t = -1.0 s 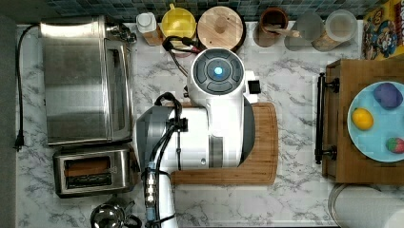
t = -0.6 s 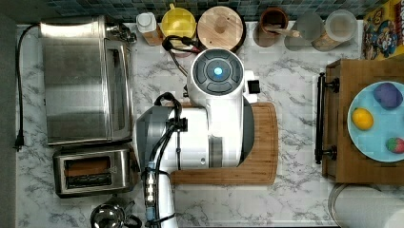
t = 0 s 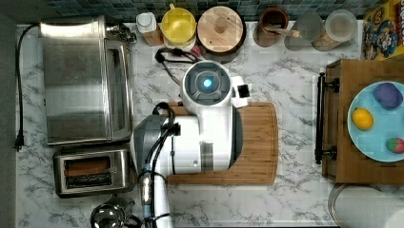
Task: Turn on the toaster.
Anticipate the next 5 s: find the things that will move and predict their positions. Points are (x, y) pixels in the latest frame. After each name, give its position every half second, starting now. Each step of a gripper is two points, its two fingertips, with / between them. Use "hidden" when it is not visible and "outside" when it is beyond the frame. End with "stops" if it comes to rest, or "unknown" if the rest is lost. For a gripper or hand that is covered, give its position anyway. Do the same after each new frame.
gripper: (205, 111)/(200, 108) (187, 138)/(181, 135) (168, 155)/(162, 154) (148, 169)/(142, 169) (134, 175)/(129, 176) (141, 169)/(135, 169) (142, 166)/(137, 166) (145, 163)/(140, 163) (146, 163)/(141, 163) (149, 161)/(144, 161) (148, 159)/(143, 158)

